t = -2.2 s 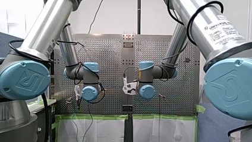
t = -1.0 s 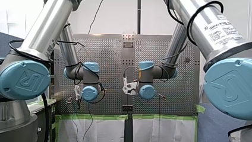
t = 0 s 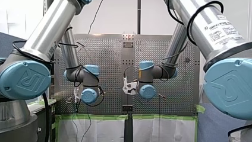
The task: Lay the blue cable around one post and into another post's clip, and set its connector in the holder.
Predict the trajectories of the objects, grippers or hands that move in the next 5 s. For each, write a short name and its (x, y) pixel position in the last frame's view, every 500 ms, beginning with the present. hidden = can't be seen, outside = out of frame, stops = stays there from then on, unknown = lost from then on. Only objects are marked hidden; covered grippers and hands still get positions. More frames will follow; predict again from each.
blue cable: (89, 111) (89, 111) (89, 112) (89, 111) (88, 106) (88, 101) (84, 96) (80, 91) (78, 85) (76, 79) (75, 74)
robot's left gripper: (98, 90) (98, 90) (98, 90) (99, 89) (99, 82) (96, 74) (89, 68) (83, 59) (81, 54) (79, 45) (78, 38)
robot's right gripper: (137, 84) (137, 85) (137, 91) (137, 91) (135, 79) (135, 71) (133, 67) (130, 61) (126, 54) (123, 48) (122, 43)

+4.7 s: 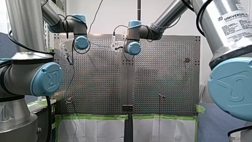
blue cable: (76, 76) (75, 73) (73, 69) (72, 67) (71, 67) (71, 67) (72, 68) (73, 70) (74, 71) (75, 71) (76, 71)
robot's left gripper: (78, 43) (77, 34) (73, 32) (69, 32) (65, 29) (68, 34) (69, 41) (71, 46) (72, 50) stops
robot's right gripper: (123, 46) (122, 41) (121, 37) (121, 31) (120, 32) (117, 35) (118, 40) (121, 46) (123, 55) (125, 58) (126, 60)

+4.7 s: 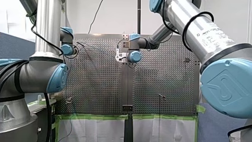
blue cable: (76, 71) (77, 72) (78, 72) (80, 72) (84, 71) (89, 71) (93, 71) (96, 71) (100, 71) (102, 72) (104, 74)
robot's left gripper: (74, 51) (74, 51) (75, 52) (74, 53) (74, 51) (75, 56) stops
robot's right gripper: (125, 59) (126, 60) (128, 63) (132, 68) (141, 73) (154, 78) (166, 84) (173, 91) (183, 102) (190, 108) (193, 113)

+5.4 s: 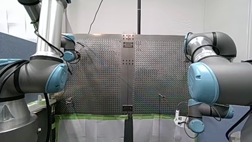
robot's left gripper: (77, 55) (77, 58) (78, 66) (75, 64) (74, 59) (75, 57) (72, 57) (68, 44) (66, 26) (71, 13) (74, 17)
robot's right gripper: (187, 122) (182, 122) (182, 121) (180, 121) (179, 121) (179, 121) stops

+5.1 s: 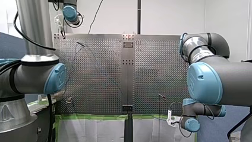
robot's left gripper: (76, 21) (81, 26) (79, 29) (78, 34) (77, 36) (76, 32) (76, 31) (74, 32) stops

